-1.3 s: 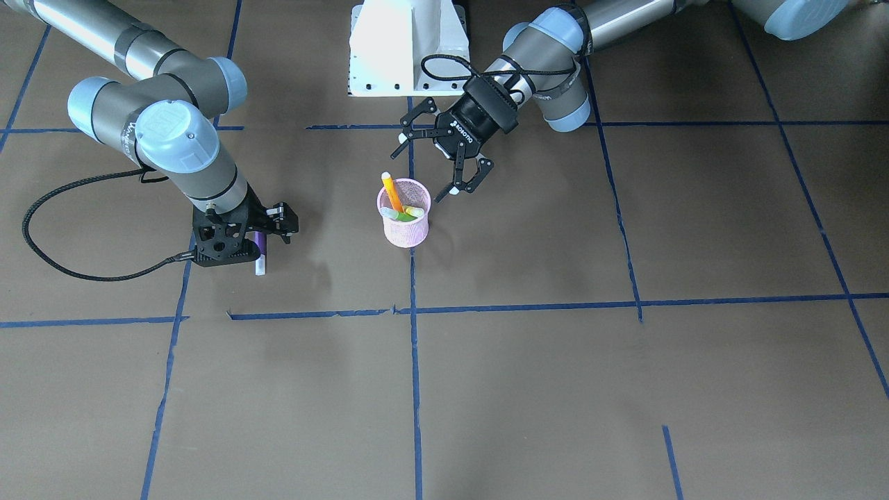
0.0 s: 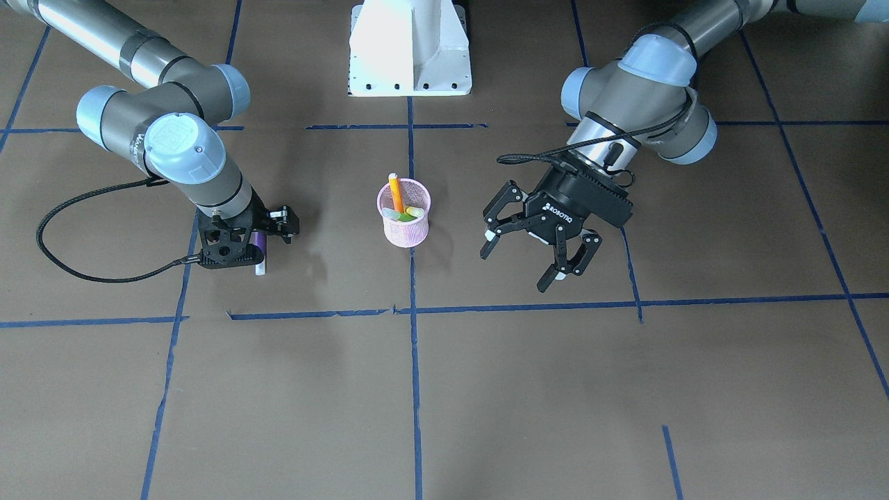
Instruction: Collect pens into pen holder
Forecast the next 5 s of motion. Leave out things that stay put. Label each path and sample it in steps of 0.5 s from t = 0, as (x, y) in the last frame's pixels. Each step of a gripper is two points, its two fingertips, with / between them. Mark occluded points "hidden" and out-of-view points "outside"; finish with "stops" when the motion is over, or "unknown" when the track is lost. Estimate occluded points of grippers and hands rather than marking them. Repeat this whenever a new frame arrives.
purple pen: (261, 247) (261, 247) (261, 247) (261, 247) (260, 245) (267, 242) (298, 237) (328, 232) (353, 220) (374, 202) (395, 185)
robot's left gripper: (535, 291)/(482, 260) (558, 297)/(505, 268) (561, 298)/(508, 269) (562, 297)/(508, 268) (564, 297)/(510, 268) (572, 297)/(520, 270) (643, 298)/(592, 285) (814, 305)/(752, 292) outside outside outside
robot's right gripper: (289, 239)/(241, 244) (277, 242)/(252, 245) (274, 242)/(251, 244) (267, 243)/(259, 244) (265, 244)/(257, 244) (268, 241)/(259, 242) (284, 236)/(274, 238) (318, 233)/(307, 235) (373, 223)/(362, 225) (404, 205)/(393, 208) (410, 190)/(400, 192)

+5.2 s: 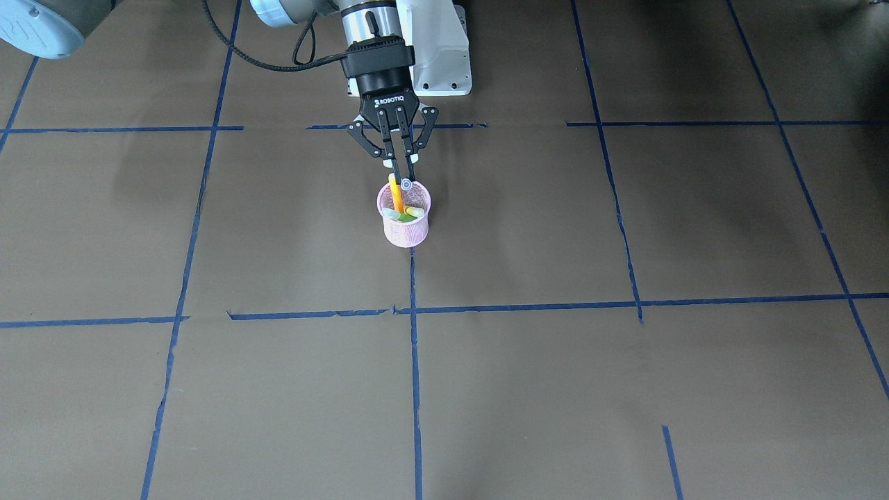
purple pen: (404, 178) (402, 187) (402, 196) (403, 205) (404, 214) stops
robot's right gripper: (411, 183)/(401, 185) (405, 186)/(396, 187) (408, 187)/(399, 188) (406, 191)/(397, 192) (415, 192)/(383, 197) (433, 193)/(374, 204) (330, 236)/(266, 247) (156, 248)/(88, 261) (27, 233)/outside outside outside

